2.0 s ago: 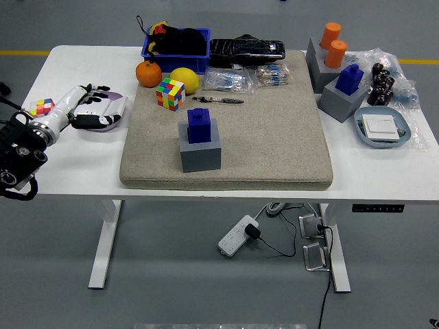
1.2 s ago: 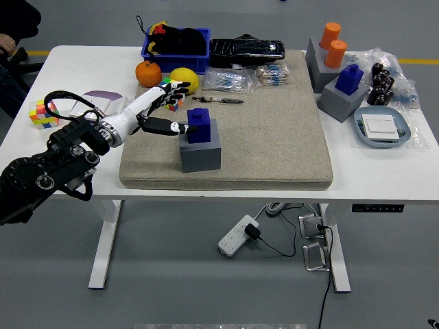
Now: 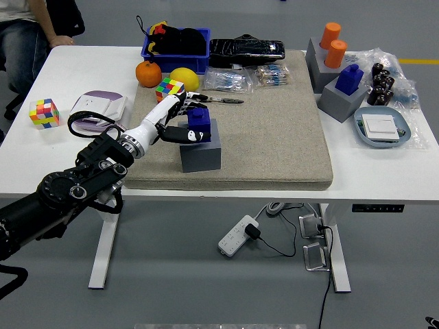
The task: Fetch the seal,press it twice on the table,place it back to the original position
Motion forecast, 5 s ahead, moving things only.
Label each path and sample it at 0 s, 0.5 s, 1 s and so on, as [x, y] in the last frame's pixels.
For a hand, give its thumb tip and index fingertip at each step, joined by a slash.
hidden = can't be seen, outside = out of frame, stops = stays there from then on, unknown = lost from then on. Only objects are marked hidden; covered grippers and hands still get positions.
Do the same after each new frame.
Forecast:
blue block seal: [199, 127] [199, 127] [198, 125] [195, 111] [142, 108] [140, 134] [144, 144] [143, 144] [146, 124] [170, 102] [199, 117]
left robot hand: [210, 136]/[207, 97] [206, 133]/[204, 101] [205, 130]/[203, 103] [204, 114]/[200, 88] [150, 112]/[143, 86] [148, 137]/[141, 114] [152, 148]/[144, 124] [151, 150]/[142, 126] [153, 131]/[144, 105] [174, 111]/[169, 80] [204, 125]/[202, 95]

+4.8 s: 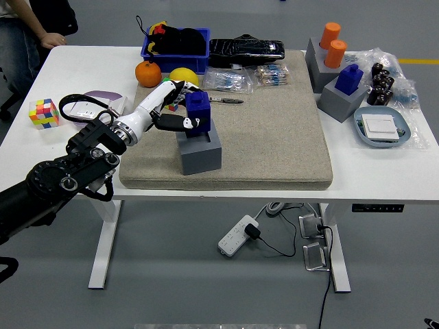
blue block seal: [198, 113] [200, 124] [199, 125] [198, 124] [197, 123] [198, 128] stops
left robot hand: [202, 121]/[201, 90] [206, 131]/[203, 101] [206, 133]/[202, 104] [205, 137]/[200, 105] [206, 142]/[200, 100] [206, 139]/[204, 97] [205, 135]/[198, 92] [176, 120]/[161, 82] [125, 117]/[103, 84] [82, 124]/[55, 93] [79, 125]/[52, 96]

